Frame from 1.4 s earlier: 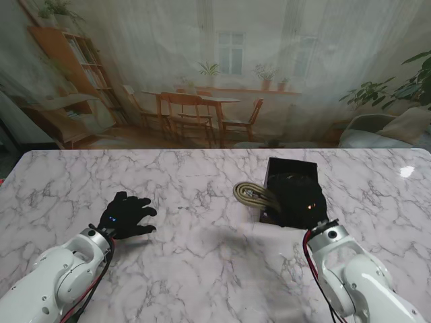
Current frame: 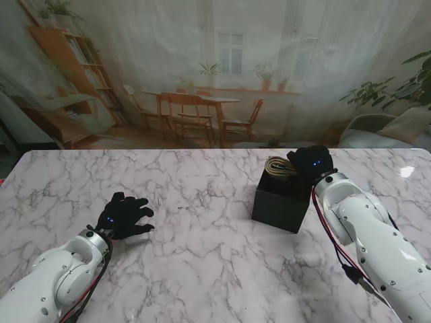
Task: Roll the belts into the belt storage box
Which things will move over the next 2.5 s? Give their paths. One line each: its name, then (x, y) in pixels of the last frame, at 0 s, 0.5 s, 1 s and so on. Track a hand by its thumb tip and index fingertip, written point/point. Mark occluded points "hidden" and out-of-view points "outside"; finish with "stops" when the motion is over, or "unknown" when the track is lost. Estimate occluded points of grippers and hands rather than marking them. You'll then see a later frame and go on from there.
rolled olive belt: (285, 168) (284, 180) (281, 188) (283, 186) stops
left robot hand: (154, 228)/(153, 215) (154, 228)/(154, 215) (154, 228)/(154, 214) (156, 228)/(155, 214) (163, 223)/(165, 206) (171, 218)/(176, 197)
right robot hand: (292, 179)/(288, 157) (292, 188)/(286, 168) (290, 192)/(279, 172) (296, 180)/(291, 155) (267, 192)/(261, 163) (236, 204)/(229, 172)

